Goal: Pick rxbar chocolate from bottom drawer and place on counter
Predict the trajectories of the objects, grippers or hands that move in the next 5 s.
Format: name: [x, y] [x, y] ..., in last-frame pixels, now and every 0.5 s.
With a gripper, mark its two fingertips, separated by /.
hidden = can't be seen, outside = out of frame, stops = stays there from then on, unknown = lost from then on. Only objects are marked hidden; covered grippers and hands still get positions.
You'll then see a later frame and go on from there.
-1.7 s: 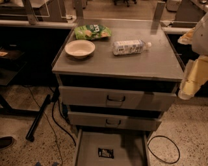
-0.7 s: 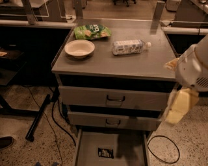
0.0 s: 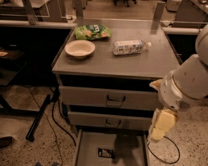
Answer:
robot gripper: [152, 141]/[150, 85] [142, 150]/[143, 101] [135, 154]/[137, 110] [134, 154]/[137, 111] [132, 152]/[137, 115] [131, 153]/[136, 119] [131, 157]/[136, 123] [126, 165]/[131, 132] [125, 165]/[129, 137] [124, 165]/[128, 141] [124, 165]/[127, 144]

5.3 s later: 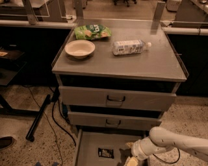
robot gripper: [124, 165]/[127, 144] [121, 165]/[125, 146] [120, 165]/[124, 146] [115, 165]/[118, 145] [112, 165]/[116, 143] [110, 165]/[113, 141] [104, 165]/[110, 141] [103, 165]/[109, 140] [102, 162]/[106, 138] [102, 163]/[107, 138] [104, 163]/[110, 139]

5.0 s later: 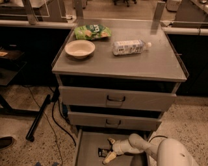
black chocolate rxbar: [106, 153] [106, 153] [106, 153] [106, 153] [106, 155] [106, 157] [106, 159] [106, 158] [107, 158] [113, 156] [122, 155]
robot gripper: [104, 163]/[110, 139] [104, 163]/[109, 140] [104, 165]/[108, 142] [103, 164]/[107, 142] [102, 162]/[106, 145] [102, 159]/[104, 148] [102, 156]/[102, 152] [103, 155]/[103, 152] [104, 154]/[104, 151] [110, 152]/[109, 149] [118, 151]/[117, 148]

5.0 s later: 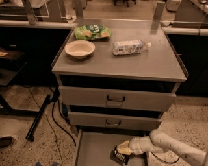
black chocolate rxbar: [122, 155] [122, 155] [127, 154] [132, 151] [132, 147] [141, 136] [146, 130] [148, 122] [150, 114] [151, 108] [153, 98]
robot gripper: [118, 151]/[117, 148] [119, 150]/[118, 148] [124, 149]/[123, 146] [128, 146]/[128, 143] [128, 141]/[128, 138] [137, 130]/[137, 127] [143, 123]/[143, 120] [145, 115]/[145, 112] [147, 107]/[147, 104] [148, 101]/[148, 98] [150, 92]/[151, 88]

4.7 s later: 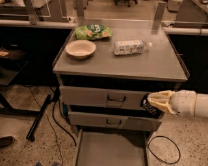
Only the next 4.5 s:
black chocolate rxbar: [151, 106] [154, 94] [157, 83] [160, 74] [161, 68] [161, 63] [156, 59] [152, 58] stops
robot gripper: [148, 99]/[149, 96] [151, 88]/[152, 84] [155, 77]/[156, 73] [157, 67]/[158, 63] [158, 61]/[160, 57] [158, 56]/[159, 52] [152, 53]/[154, 49] [148, 52]/[149, 47] stops

